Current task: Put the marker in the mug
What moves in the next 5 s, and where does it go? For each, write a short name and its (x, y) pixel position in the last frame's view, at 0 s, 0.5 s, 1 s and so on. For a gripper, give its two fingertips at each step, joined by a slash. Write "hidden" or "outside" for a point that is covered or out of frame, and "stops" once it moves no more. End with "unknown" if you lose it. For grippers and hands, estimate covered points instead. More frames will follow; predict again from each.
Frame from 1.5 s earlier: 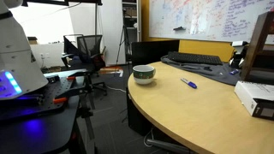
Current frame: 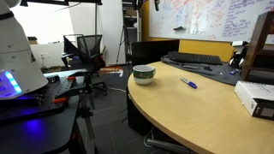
blue-capped marker: (189, 83) (189, 83) (189, 83) (189, 83) (189, 83) (189, 83) (189, 83) (189, 83) (186, 82) (178, 73) (165, 66)
gripper: (158, 11)/(142, 17) (163, 14)/(147, 19) (165, 27)/(149, 28) (179, 45)/(165, 46) (186, 59)/(174, 61) (188, 70)/(176, 72) (189, 76)/(177, 78) (186, 80)/(179, 81) (182, 79)/(179, 79) (174, 70)/(172, 70) (162, 62)/(160, 63)

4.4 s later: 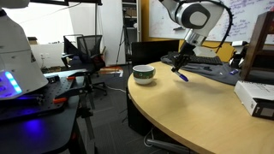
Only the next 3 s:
blue-capped marker: (180, 74) (169, 68) (151, 53) (142, 51) (142, 59) (141, 67) (141, 72)
gripper: (175, 71)/(173, 72) (165, 65)/(163, 65) (149, 49)/(147, 49) (140, 46)/(139, 47) (140, 54)/(139, 55) (144, 58)/(141, 60) (153, 54)/(147, 57)

